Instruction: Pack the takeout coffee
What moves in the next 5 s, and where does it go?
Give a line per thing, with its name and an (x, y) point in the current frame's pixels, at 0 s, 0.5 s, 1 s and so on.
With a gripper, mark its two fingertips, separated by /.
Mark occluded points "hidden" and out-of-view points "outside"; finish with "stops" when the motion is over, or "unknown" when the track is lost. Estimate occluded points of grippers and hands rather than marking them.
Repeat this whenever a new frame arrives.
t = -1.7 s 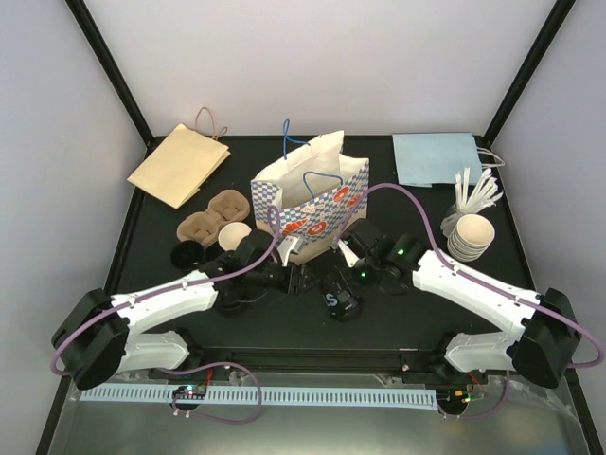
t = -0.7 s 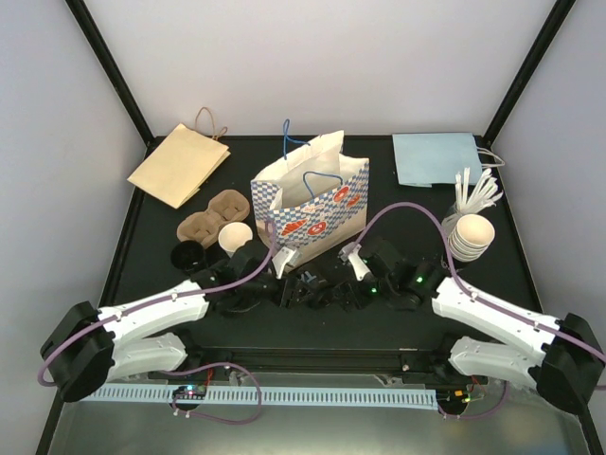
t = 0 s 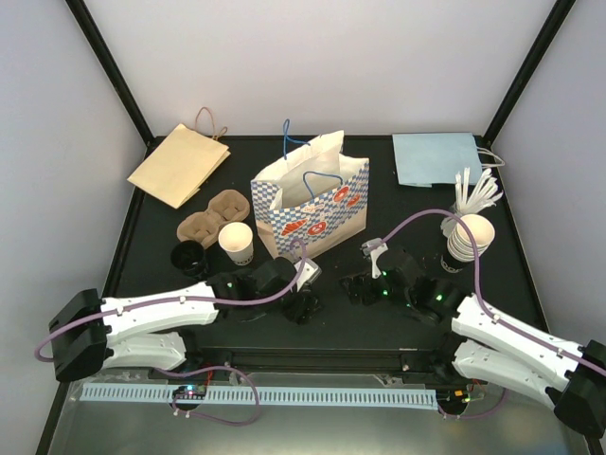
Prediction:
black lidded cup with lettering: (299, 302) (292, 304) (280, 303) (268, 302) (271, 304) (286, 305) (299, 304) (310, 302) (318, 299) (325, 296) (331, 294)
robot's left gripper: (303, 288)/(324, 307) (296, 290)/(316, 308) (299, 289)/(320, 309) (262, 279)/(289, 296) (258, 294)/(283, 305) (270, 294)/(293, 309) (289, 290)/(307, 312) (299, 295)/(313, 321) (311, 295)/(322, 319) (309, 296)/(318, 314) (311, 298)/(316, 306)
robot's right gripper: (341, 281)/(366, 272) (340, 282)/(365, 274) (339, 283)/(365, 274) (339, 284)/(364, 274) (339, 283)/(364, 273) (338, 283)/(363, 273) (334, 291)/(358, 281) (343, 285)/(365, 281) (340, 286)/(361, 282) stops

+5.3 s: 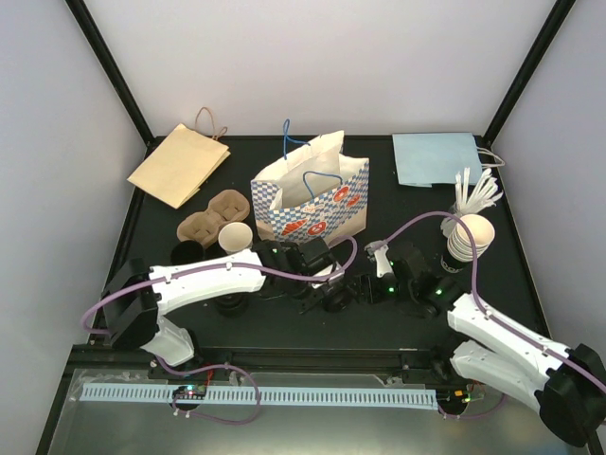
black lidded cup with lettering: (334, 292) (336, 289) (337, 287) (337, 287) (335, 285) (322, 282) (301, 284) (299, 285) (301, 286) (305, 288) (312, 282)
robot's left gripper: (312, 296)/(315, 301) (322, 292)/(328, 300) (331, 293)/(336, 299) (327, 291)/(333, 297) (329, 292)/(331, 295) (327, 286)/(329, 288) (313, 274)/(325, 281) (279, 278)/(309, 294) (281, 288)/(303, 301) (292, 290)/(307, 301) (302, 282)/(314, 297)
robot's right gripper: (344, 285)/(363, 279) (343, 286)/(362, 280) (339, 285)/(355, 281) (339, 285)/(354, 281) (340, 284)/(355, 280) (348, 267)/(369, 259) (347, 270)/(372, 258) (338, 277)/(362, 265) (338, 278)/(362, 267) (332, 276)/(357, 268) (328, 281)/(352, 274)

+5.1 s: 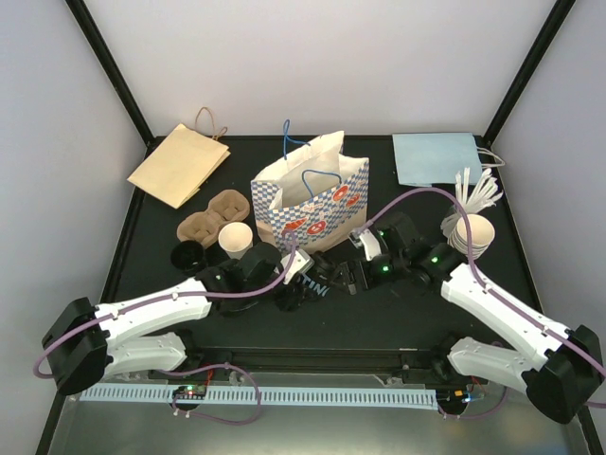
black lidded cup with lettering: (314, 279) (316, 274) (317, 275) (320, 278) (320, 280) (320, 282) (320, 282) (325, 279) (348, 256) (372, 233) (392, 210)
robot's left gripper: (304, 280)/(316, 295) (305, 276)/(317, 291) (306, 276)/(317, 292) (308, 278)/(318, 296) (309, 280)/(318, 300) (309, 281)/(317, 301) (308, 281)/(317, 302) (303, 269)/(320, 303) (289, 255)/(312, 287) (238, 211)/(274, 227) (220, 178)/(257, 185)
robot's right gripper: (328, 282)/(351, 275) (335, 270)/(361, 263) (327, 268)/(352, 261) (323, 270)/(346, 265) (323, 273)/(344, 270) (323, 275)/(343, 271) (322, 277)/(341, 273) (328, 274)/(348, 270) (347, 264)/(371, 257) (368, 240)/(395, 234) (387, 215)/(418, 209)

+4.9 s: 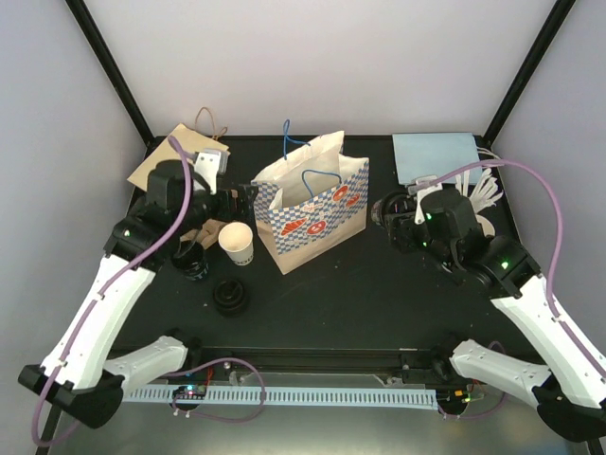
blue checkered paper bag: (311, 205) (311, 205) (311, 205) (313, 205) (315, 205) (317, 204) (321, 210) (324, 225) (326, 242) (327, 256) (324, 268)
black lidded cup with lettering: (392, 212) (389, 194) (383, 170) (380, 165) (377, 160) (360, 181) (343, 209) (342, 232) (346, 252) (345, 263) (343, 266)
black lidded coffee cup: hidden hidden hidden hidden (299, 230) (297, 230) (303, 236) (307, 245) (305, 254) (303, 263) (297, 270)
brown pulp cup carrier: hidden hidden hidden hidden hidden (313, 218) (317, 223) (320, 231) (322, 241) (322, 251) (317, 259)
robot's left gripper: (219, 183)/(257, 189) (235, 164)/(268, 174) (269, 147)/(291, 156) (282, 159)/(294, 165) (296, 162)/(297, 162) (301, 161)/(301, 161) (306, 174)/(307, 175) (308, 180)/(309, 181) (311, 191)/(312, 192) (314, 209)/(314, 210) (304, 218)/(304, 219)
robot's right gripper: (386, 218)/(417, 212) (383, 201)/(415, 193) (373, 173)/(406, 163) (370, 167)/(403, 157) (374, 169)/(406, 157) (361, 189)/(389, 172) (334, 235)/(356, 214) (339, 245)/(361, 224) (338, 279)/(356, 256) (340, 281)/(357, 256) (339, 279)/(350, 252)

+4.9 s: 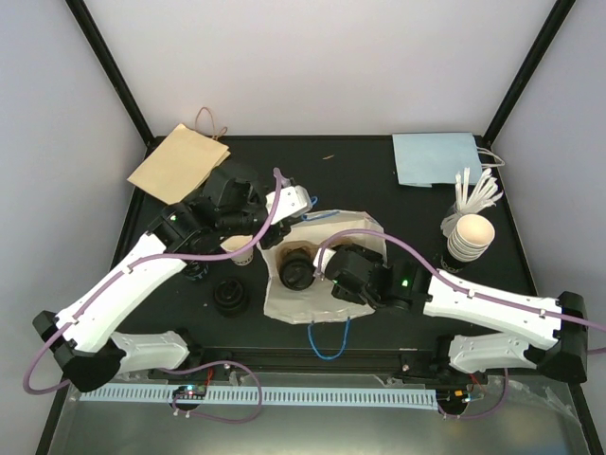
blue checkered paper bag: (324, 267) (322, 269) (324, 260) (324, 260) (323, 257) (328, 256) (333, 258) (336, 260) (336, 259) (333, 255) (328, 251)
black lidded cup with lettering: (344, 265) (342, 267) (346, 259) (347, 257) (349, 256) (350, 251) (350, 243) (351, 242) (348, 250) (345, 255) (342, 254)
black lidded coffee cup: (297, 270) (297, 272) (302, 267) (300, 264) (297, 259) (302, 256) (308, 258) (312, 261) (314, 272) stops
brown pulp cup carrier: (317, 259) (317, 261) (321, 254) (319, 250) (315, 245) (321, 241) (325, 243) (327, 245) (328, 256) (327, 263) (326, 263)
robot's left gripper: (304, 216)/(305, 217) (307, 219)/(307, 220) (305, 210)/(306, 211) (304, 207)/(305, 208) (302, 205)/(303, 206) (306, 208)/(306, 209) (309, 211)/(309, 212) (314, 215)/(314, 215) (316, 209)/(316, 209) (314, 209)/(314, 210) (311, 210)/(312, 211)
robot's right gripper: (339, 279)/(351, 252) (333, 282)/(346, 257) (336, 269)/(354, 247) (335, 266)/(357, 248) (335, 263)/(358, 247) (335, 258)/(359, 244) (337, 254)/(361, 241) (339, 251)/(363, 237) (338, 257)/(360, 241) (335, 265)/(356, 248) (333, 263)/(354, 246)

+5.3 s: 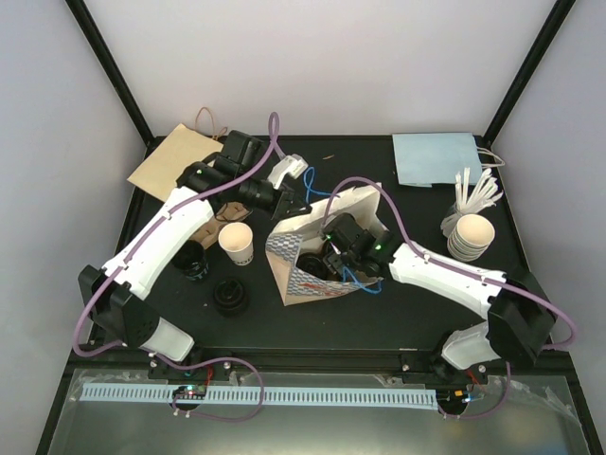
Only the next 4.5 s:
blue checkered paper bag: (325, 247) (321, 244) stops
black lidded cup with lettering: (340, 253) (337, 249) stops
robot's left gripper: (310, 210)/(310, 210) (301, 198)/(301, 198) (295, 193)/(296, 193) stops
robot's right gripper: (331, 261)/(351, 245) (326, 256)/(346, 240) stops

